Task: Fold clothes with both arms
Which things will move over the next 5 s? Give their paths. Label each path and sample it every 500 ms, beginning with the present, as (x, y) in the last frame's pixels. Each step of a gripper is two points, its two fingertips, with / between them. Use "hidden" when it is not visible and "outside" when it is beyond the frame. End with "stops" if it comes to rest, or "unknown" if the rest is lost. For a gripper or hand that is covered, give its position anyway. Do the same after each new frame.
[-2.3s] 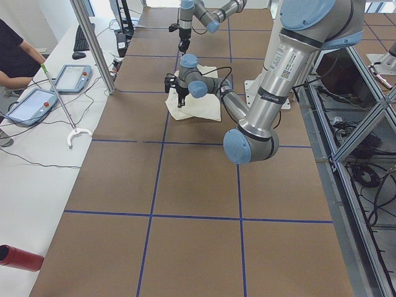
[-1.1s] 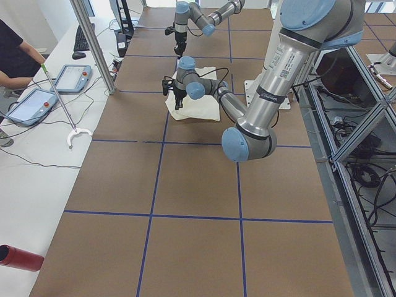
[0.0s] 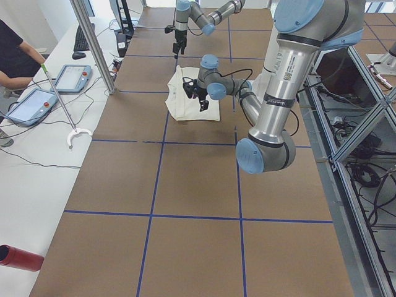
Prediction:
robot's left gripper: (198, 111)/(193, 99) (219, 117)/(210, 108) (222, 122)/(213, 114) (223, 122)/(217, 116) (220, 119)/(219, 119) (215, 118)/(215, 118) (214, 121)/(212, 118) (219, 122)/(210, 113) (221, 120)/(212, 110) (221, 116)/(212, 106) (222, 113)/(213, 102)
robot's right gripper: (177, 59)/(182, 55) (177, 59)/(182, 55) (177, 59)/(182, 55) (177, 59)/(182, 55) (176, 58)/(182, 54) (175, 57)/(181, 53) (175, 57)/(181, 53) (175, 57)/(181, 53) (183, 60)/(188, 55) (199, 66)/(204, 61) (208, 72)/(213, 67)

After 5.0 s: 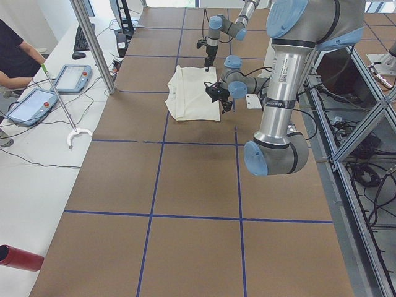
cream shirt: (194, 94) (194, 94) (195, 93) (200, 91) (207, 88) (214, 85) (215, 84) (215, 84) (215, 84) (215, 84) (210, 84)
robot's left gripper: (222, 113)/(213, 103) (222, 112)/(213, 102) (222, 112)/(213, 102) (222, 112)/(213, 101) (222, 111)/(213, 101) (227, 110)/(218, 99) (234, 112)/(225, 102) (226, 113)/(218, 103) (222, 115)/(214, 106) (220, 113)/(215, 107) (218, 111)/(217, 110)
robot's right gripper: (208, 72)/(212, 67) (210, 72)/(214, 67) (212, 72)/(213, 70) (221, 67)/(221, 66) (244, 66)/(245, 65) (242, 65)/(244, 61) (225, 59)/(230, 55) (220, 57)/(226, 54) stops

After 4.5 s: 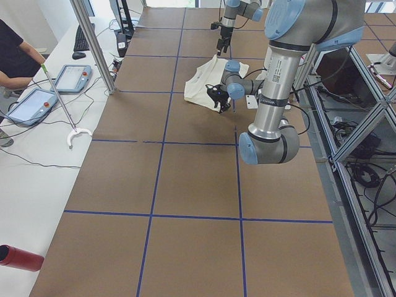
cream shirt: (215, 84) (210, 84) (205, 85) (201, 85) (191, 89) (184, 91) stops
robot's left gripper: (220, 113)/(215, 108) (217, 110)/(217, 110) (202, 106)/(202, 106) (174, 101)/(173, 100) (151, 98)/(151, 97) (146, 97)/(145, 96) (149, 100)/(147, 90) (169, 93)/(168, 79) (186, 80)/(185, 65) stops
robot's right gripper: (219, 56)/(225, 53) (219, 56)/(224, 53) (218, 56)/(224, 53) (216, 54)/(222, 52) (215, 54)/(221, 51) (214, 54)/(220, 51) (208, 59)/(214, 57) (205, 70)/(209, 63) (207, 80)/(208, 71) (213, 81)/(213, 72) (215, 81)/(215, 71)

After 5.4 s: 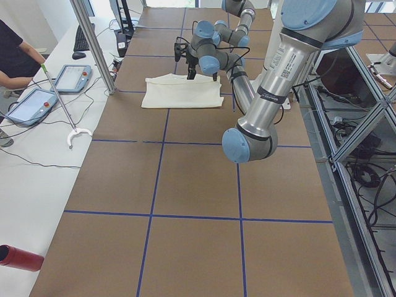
robot's left gripper: (188, 79)/(187, 65) (188, 79)/(188, 64) (189, 78)/(188, 63) (191, 78)/(190, 64) (192, 78)/(191, 63) (193, 78)/(192, 64) (196, 85)/(194, 70) (216, 97)/(210, 85) (219, 106)/(212, 96) (218, 109)/(212, 100) (220, 109)/(214, 100)
robot's right gripper: (216, 81)/(215, 71) (217, 81)/(216, 71) (217, 80)/(216, 70) (214, 76)/(214, 66) (212, 72)/(212, 62) (205, 68)/(204, 58) (198, 66)/(198, 57) (204, 60)/(204, 53) stops

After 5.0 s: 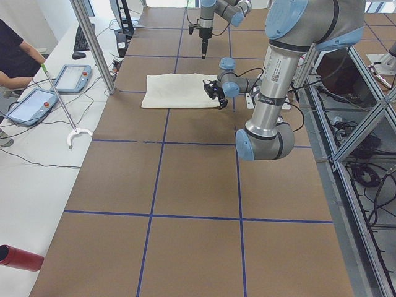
robot's left gripper: (220, 109)/(214, 100) (221, 108)/(216, 100) (219, 105)/(218, 104) (219, 101)/(219, 100) stops
robot's right gripper: (204, 59)/(204, 54) (204, 59)/(204, 54) (204, 59)/(204, 54) (208, 64)/(210, 58) (217, 76)/(222, 70) (215, 81)/(221, 75) (214, 83)/(220, 77) (213, 84)/(220, 78) (213, 84)/(220, 78) (214, 84)/(218, 79) (215, 82)/(215, 82)

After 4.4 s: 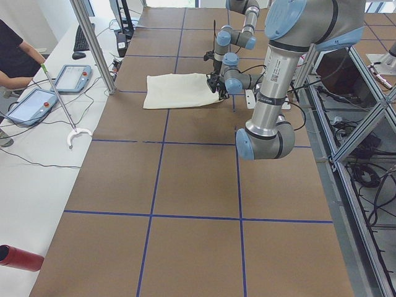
cream shirt: (183, 91) (184, 90) (186, 90) (190, 90) (198, 89) (200, 90) (192, 91) (186, 91) stops
robot's left gripper: (220, 100)/(220, 99) (220, 100)/(220, 100) (220, 100)/(220, 99) (228, 91)/(227, 91) (240, 85)/(240, 84) (223, 81)/(223, 81) (195, 85)/(194, 85) (175, 89)/(175, 88) (170, 95)/(165, 85) (172, 97)/(167, 84) (181, 99)/(178, 86)
robot's right gripper: (214, 84)/(219, 79) (214, 83)/(216, 81) (215, 81)/(215, 81) (224, 75)/(224, 74) (232, 72)/(232, 72) (214, 69)/(215, 68) (194, 71)/(194, 71) (176, 77)/(177, 76) (168, 74)/(173, 71) (160, 61)/(168, 58) (157, 50)/(165, 47)

